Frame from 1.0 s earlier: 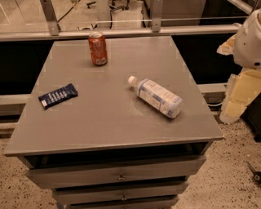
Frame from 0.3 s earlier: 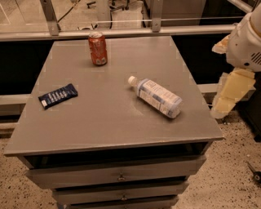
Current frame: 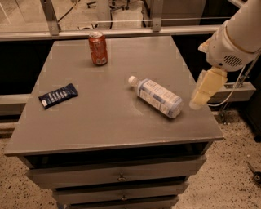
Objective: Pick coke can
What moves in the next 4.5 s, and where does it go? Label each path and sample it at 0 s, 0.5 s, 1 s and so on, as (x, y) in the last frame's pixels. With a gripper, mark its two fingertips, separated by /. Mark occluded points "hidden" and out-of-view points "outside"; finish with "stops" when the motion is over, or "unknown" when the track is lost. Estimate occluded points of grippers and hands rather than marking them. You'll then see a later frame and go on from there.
robot gripper: (193, 107)/(199, 48) (165, 90)/(178, 42) (139, 79)/(158, 39) (123, 73)/(145, 37) (122, 73)/(145, 38) (104, 71)/(128, 40) (92, 67)/(113, 41) (91, 61)/(105, 42) (89, 55)/(98, 43) (90, 52)/(98, 41)

